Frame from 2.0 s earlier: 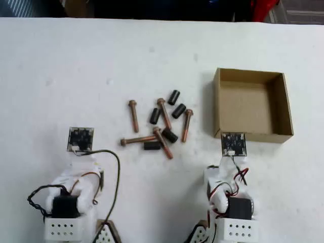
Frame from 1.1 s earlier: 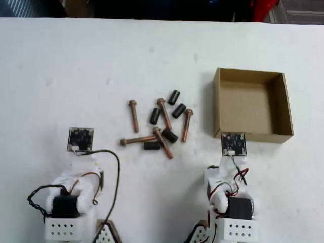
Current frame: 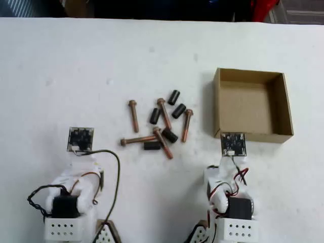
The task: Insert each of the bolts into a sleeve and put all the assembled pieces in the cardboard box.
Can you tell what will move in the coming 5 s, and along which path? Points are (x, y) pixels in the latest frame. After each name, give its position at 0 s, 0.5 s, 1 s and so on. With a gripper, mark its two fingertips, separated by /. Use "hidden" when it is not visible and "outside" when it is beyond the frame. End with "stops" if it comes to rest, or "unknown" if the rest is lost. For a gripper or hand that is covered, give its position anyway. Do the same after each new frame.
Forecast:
right gripper: (221, 171)/(225, 171) (220, 171)/(224, 171) (220, 171)/(224, 171) (224, 164)/(228, 163) (234, 155)/(238, 154) (231, 137)/(235, 136) (201, 122)/(205, 118) (178, 130)/(185, 123) (168, 135)/(176, 126) (166, 138)/(176, 128) (166, 139)/(174, 130)

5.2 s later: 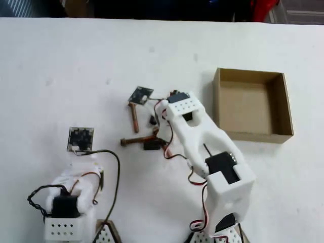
black cylindrical sleeve: hidden hidden hidden hidden hidden (196, 132) (195, 142) (190, 140) (186, 138) (186, 134) (188, 131)
left gripper: (86, 171)/(90, 171) (86, 171)/(90, 171) (86, 171)/(90, 171) (86, 171)/(90, 171) (86, 170)/(90, 172) (86, 170)/(90, 171) (86, 169)/(90, 171) (86, 167)/(90, 169) (86, 166)/(91, 168) (86, 160)/(90, 162) (81, 151)/(85, 153)
right gripper: (166, 139)/(173, 131) (166, 139)/(172, 131) (173, 135)/(180, 127) (181, 130)/(187, 123) (188, 129)/(194, 121) (195, 138)/(202, 131) (193, 147)/(201, 140) (188, 144)/(197, 139) (182, 142)/(192, 137) (181, 138)/(192, 134) (183, 134)/(194, 131)

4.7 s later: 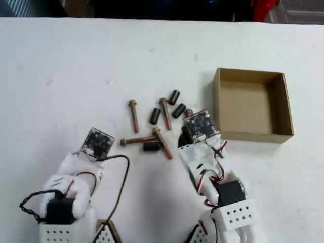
left gripper: (85, 157)/(89, 159) (79, 148)/(83, 149) (92, 136)/(96, 137) (104, 124)/(109, 124) (115, 114)/(121, 114) (120, 112)/(129, 112) (126, 110)/(137, 110) (127, 109)/(142, 107) (122, 107)/(140, 104) (126, 109)/(141, 107) (128, 109)/(138, 108)

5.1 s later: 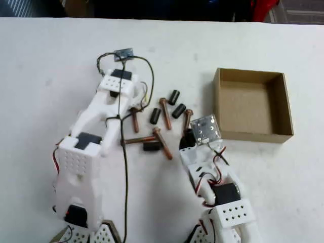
black cylindrical sleeve: (189, 134) (189, 134) (186, 135) (172, 135) (163, 133) (163, 131) (164, 130) (164, 130) (164, 130) (160, 132) (155, 135)
copper-colored bolt: (134, 116) (131, 118) (130, 119) (128, 120) (125, 124) (123, 130) (126, 123) (125, 104) (120, 89) (123, 84) (135, 89)
left gripper: (128, 109)/(138, 108) (127, 110)/(133, 109) (129, 109)/(136, 110) (127, 109)/(134, 110) (123, 112)/(130, 113) (120, 118)/(128, 119) (124, 112)/(131, 113) (121, 96)/(129, 97) (115, 81)/(124, 82) (117, 78)/(128, 79) (129, 83)/(140, 86)
right gripper: (183, 137)/(195, 134) (183, 137)/(195, 134) (180, 135)/(191, 132) (166, 135)/(177, 131) (157, 134)/(168, 130) (157, 132)/(168, 128) (156, 131)/(169, 128) (156, 131)/(169, 128) (156, 131)/(169, 128) (153, 133)/(165, 129) (148, 136)/(160, 131)

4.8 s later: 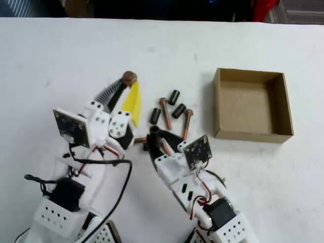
black cylindrical sleeve: (155, 135) (155, 136) (155, 136) (155, 137) (155, 137) hidden hidden (154, 136) (155, 138) (165, 133) (176, 132)
copper-colored bolt: (131, 85) (141, 94) (149, 102) (150, 106) (149, 109) (151, 116) (153, 123) (153, 128) (154, 133) (165, 130) (176, 129)
left gripper: (125, 79)/(136, 82) (135, 88)/(146, 91) (144, 96)/(155, 100) (145, 100)/(155, 103) (144, 103)/(155, 106) (146, 111)/(157, 114) (148, 118)/(161, 122) (147, 119)/(170, 125) (135, 111)/(155, 114) (116, 103)/(125, 104) (102, 110)/(105, 110)
right gripper: (148, 136)/(160, 132) (149, 135)/(160, 131) (149, 135)/(159, 130) (149, 136)/(159, 130) (149, 136)/(159, 131) (149, 136)/(160, 130) (149, 136)/(160, 130) (149, 136)/(160, 131) (149, 136)/(160, 131) (159, 130)/(171, 127) (171, 129)/(182, 126)

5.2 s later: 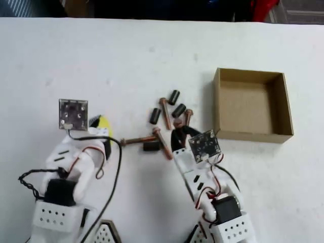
black cylindrical sleeve: (179, 133) (187, 133) (199, 129) (216, 110) (231, 100) hidden hidden hidden (224, 107) hidden hidden
copper-colored bolt: (179, 131) (188, 131) (200, 129) (217, 112) (231, 104) (230, 101) hidden hidden (225, 109) hidden hidden
left gripper: (99, 116)/(102, 116) (95, 121)/(98, 122) (83, 129)/(86, 129) (87, 136)/(90, 136) (90, 139)/(93, 139) (91, 138)/(94, 137) stops
right gripper: (173, 131)/(184, 128) (181, 130)/(192, 127) (192, 126)/(205, 123) (210, 110)/(222, 107) (225, 101)/(236, 100) (225, 98)/(235, 96) (225, 99)/(235, 98) (227, 98)/(239, 97) (230, 97)/(245, 94) (225, 97)/(240, 95) (217, 99)/(231, 96)

